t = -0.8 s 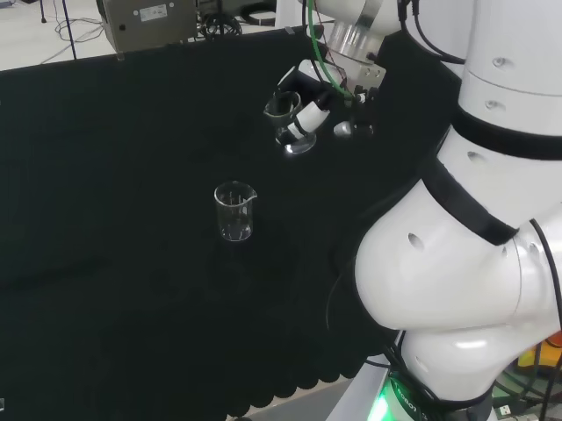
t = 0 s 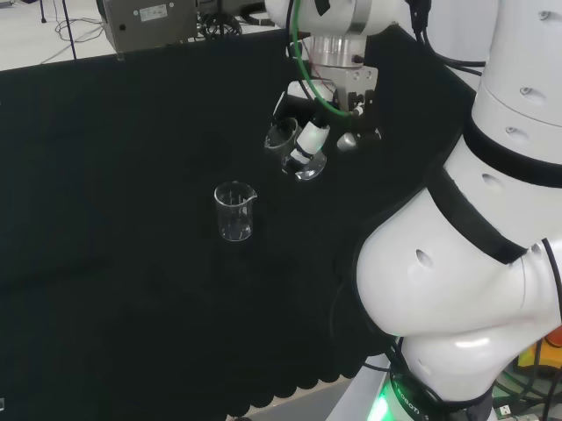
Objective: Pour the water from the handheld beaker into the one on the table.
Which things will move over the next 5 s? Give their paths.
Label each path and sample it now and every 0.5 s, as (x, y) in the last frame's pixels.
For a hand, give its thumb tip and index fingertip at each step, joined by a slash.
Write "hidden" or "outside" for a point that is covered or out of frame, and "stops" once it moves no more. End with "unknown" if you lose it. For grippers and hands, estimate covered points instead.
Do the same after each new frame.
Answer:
clear glass beaker: (296, 149) (286, 161) (276, 171) (270, 175) (266, 175) stops
black and white robot hand: (289, 168)/(281, 127) (281, 182)/(270, 143) (273, 193)/(259, 153) (269, 198)/(252, 160) (267, 199)/(249, 162) (266, 197)/(248, 161) (264, 197)/(247, 162) stops

